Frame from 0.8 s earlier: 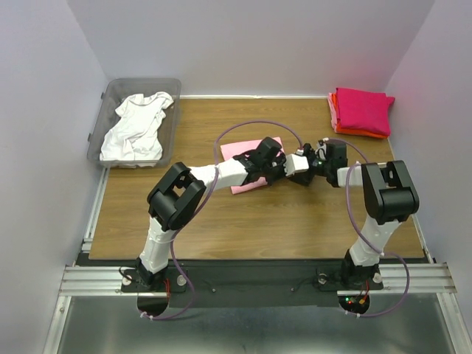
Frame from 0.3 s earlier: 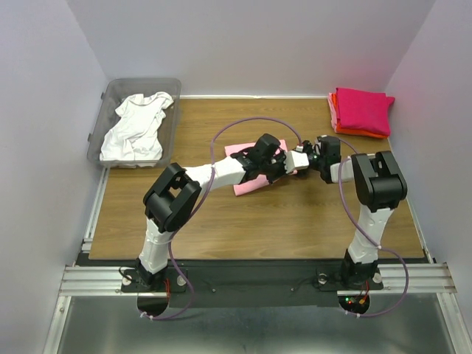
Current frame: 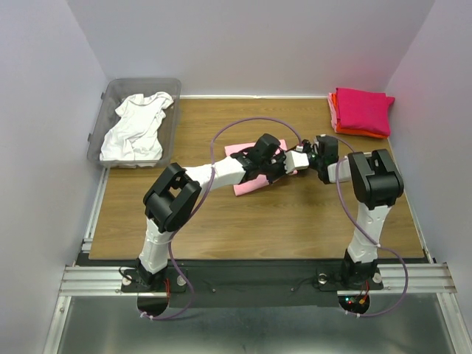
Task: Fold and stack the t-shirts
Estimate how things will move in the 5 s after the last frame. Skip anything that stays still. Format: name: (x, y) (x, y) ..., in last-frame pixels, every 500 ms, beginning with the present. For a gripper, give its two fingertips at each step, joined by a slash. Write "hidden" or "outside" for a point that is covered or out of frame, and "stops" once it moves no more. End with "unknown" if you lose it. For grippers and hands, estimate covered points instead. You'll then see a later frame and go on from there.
folded light pink t-shirt: (260, 165) (267, 161) (285, 141) (311, 113) (329, 98) (336, 91) (346, 90) (357, 96) (360, 103) stops
robot's left gripper: (287, 176)/(287, 176) (283, 171)/(285, 175) (237, 145)/(247, 158) (228, 155)/(239, 168) (227, 159)/(238, 171) (227, 159)/(238, 171) (227, 159)/(238, 172) (227, 161)/(238, 174) (225, 164)/(238, 179) (223, 162)/(236, 177) (215, 155)/(229, 169)
robot's right gripper: (278, 155)/(281, 162) (279, 155)/(279, 155) (294, 125)/(294, 125) (323, 94)/(323, 94) (335, 77)/(335, 77) (345, 67)/(345, 67) (354, 69)/(354, 69) (380, 74)/(380, 74) (384, 94)/(384, 94) (380, 100)/(395, 98) (378, 96)/(401, 96)

